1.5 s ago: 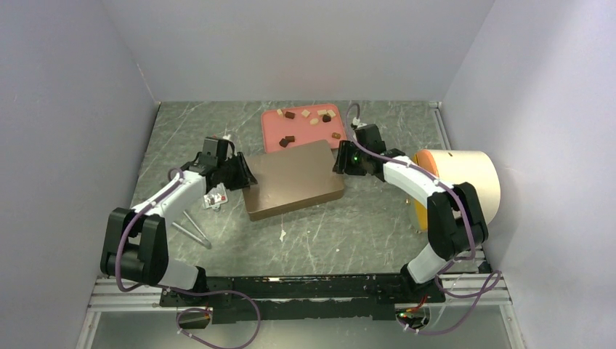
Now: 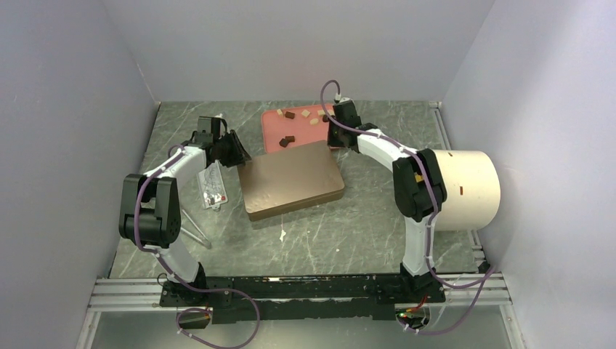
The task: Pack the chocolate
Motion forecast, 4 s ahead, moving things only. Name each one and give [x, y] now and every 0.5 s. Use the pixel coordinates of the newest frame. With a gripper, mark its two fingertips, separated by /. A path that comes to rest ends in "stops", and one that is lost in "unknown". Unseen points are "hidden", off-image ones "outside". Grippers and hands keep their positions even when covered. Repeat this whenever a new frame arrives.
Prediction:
robot's left gripper: [244, 161]/[250, 158] [245, 161]/[251, 158] [245, 161]/[251, 159] [244, 161]/[251, 158] [250, 180]/[257, 178] [251, 184]/[257, 182] [250, 185]/[257, 183] [253, 155]/[270, 152] [253, 145]/[275, 147]
robot's right gripper: [329, 142]/[329, 142] [326, 132]/[326, 132] [327, 144]/[327, 144] [334, 150]/[334, 150] [338, 187]/[338, 187] [341, 189]/[341, 189] [341, 185]/[341, 185] [338, 167]/[363, 169] [353, 163]/[380, 167]

